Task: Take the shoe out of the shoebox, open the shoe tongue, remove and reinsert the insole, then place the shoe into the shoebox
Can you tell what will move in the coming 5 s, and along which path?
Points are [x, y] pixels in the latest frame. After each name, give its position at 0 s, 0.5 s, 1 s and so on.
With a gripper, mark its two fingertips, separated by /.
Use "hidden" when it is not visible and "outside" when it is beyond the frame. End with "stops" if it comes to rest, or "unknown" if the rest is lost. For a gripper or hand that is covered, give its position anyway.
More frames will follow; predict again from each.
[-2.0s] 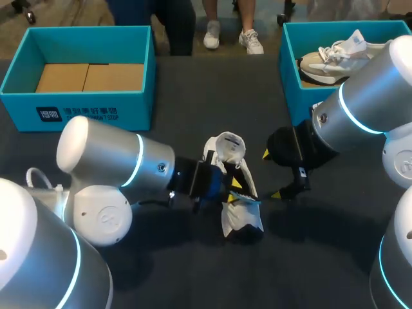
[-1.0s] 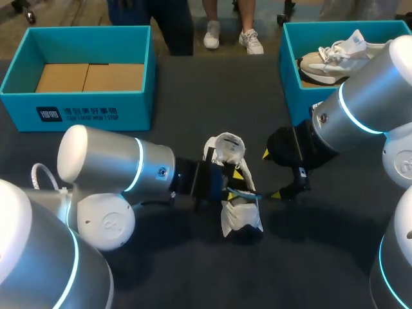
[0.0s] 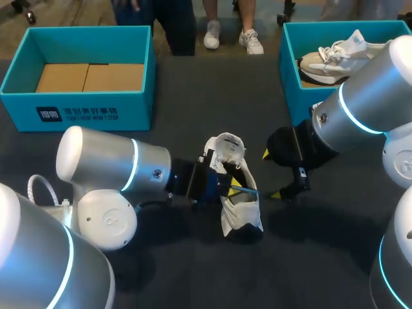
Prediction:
robot's left gripper: [238, 188]/[238, 188] [248, 182]/[245, 194] [243, 190]/[242, 191] [247, 181]/[241, 200] [240, 167]/[228, 202] [226, 165]/[208, 198] [222, 156]/[197, 186] [221, 154]/[195, 182] [224, 156]/[192, 178] [230, 148]/[195, 160] [223, 147]/[214, 148]
robot's right gripper: [275, 195]/[267, 161] [275, 195]/[267, 161] [275, 195]/[267, 161] [275, 195]/[267, 161] [275, 195]/[267, 161] [275, 195]/[267, 161] [293, 189]/[285, 156] [316, 168]/[308, 135] [334, 153]/[324, 120] stops

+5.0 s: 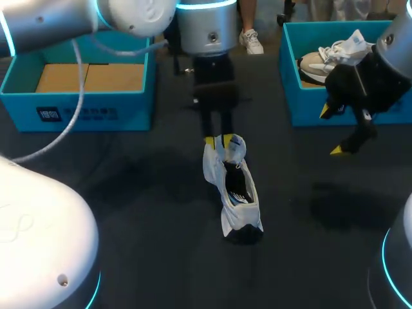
robot's left gripper: [223, 147]/[214, 148] [226, 157]/[226, 157] [230, 179]/[230, 179] [238, 188]/[238, 188] [238, 200]/[238, 200] [237, 202]/[237, 202] [237, 213]/[237, 213] [240, 206]/[240, 206] [240, 201]/[240, 201] [239, 182]/[236, 182] [247, 176]/[221, 183]

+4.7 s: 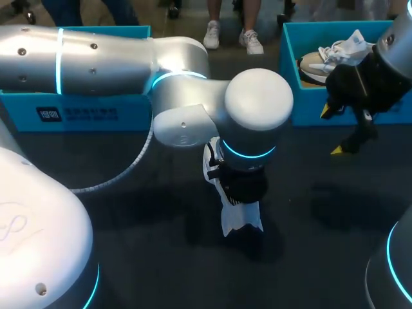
robot's left gripper: [240, 180]/[229, 184] [251, 174]/[218, 180] [249, 162]/[215, 166] [245, 137]/[211, 140] [237, 142]/[222, 143] [240, 154]/[227, 154] [243, 166]/[229, 167] [242, 173]/[233, 175] [243, 169]/[232, 171] [233, 174]/[230, 174] [236, 178]/[229, 179]

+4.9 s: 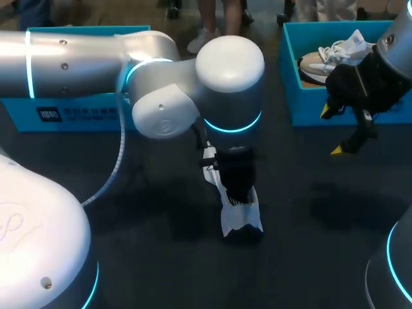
white sneaker with black logo: [234, 187] [234, 187] [234, 187] [234, 187] [234, 187] [234, 187] [234, 187] [233, 187] [232, 186] [230, 181] [224, 161]
robot's left gripper: [236, 179]/[230, 180] [234, 170]/[220, 177] [228, 165]/[208, 186] [226, 163]/[201, 190] [228, 170]/[219, 203] [238, 188]/[242, 222] [244, 200]/[249, 234] [246, 214]/[253, 244] [244, 226]/[247, 235] [243, 228]/[245, 234] [244, 215]/[246, 221]

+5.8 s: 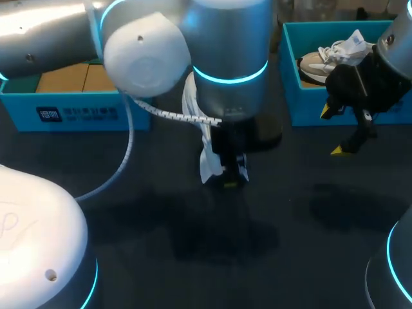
white sneaker with black logo: [216, 128] [205, 111] [187, 95] [158, 79] [112, 65] [88, 54] [64, 43] [40, 32] [45, 32] [49, 32] [58, 38]
robot's left gripper: [229, 178]/[230, 184] [224, 167]/[225, 173] [192, 138]/[191, 143] [150, 121]/[149, 126] [102, 104]/[100, 109] [55, 85]/[53, 89] [31, 71]/[29, 74] [21, 60]/[19, 63] [20, 56]/[17, 59] [19, 59]/[15, 61] [12, 56]/[6, 58]

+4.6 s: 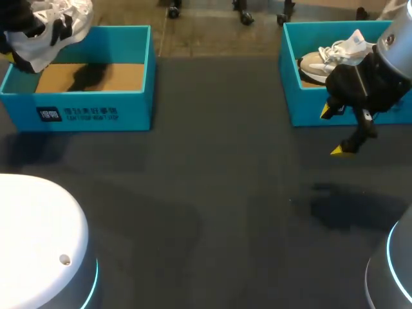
white sneaker with black logo: [50, 32] [61, 40] [66, 52] [66, 51] [66, 50] [73, 59] [81, 68] [85, 77] [86, 86] [87, 93] [87, 95]
robot's left gripper: [17, 57]/[12, 60] [13, 56]/[6, 57] [11, 52]/[5, 52] [11, 54]/[5, 53] [14, 54]/[8, 54] [23, 63]/[18, 62] [34, 73]/[29, 72] [37, 82]/[32, 82] [38, 92]/[33, 91] [41, 99]/[36, 98] [47, 101]/[31, 98]

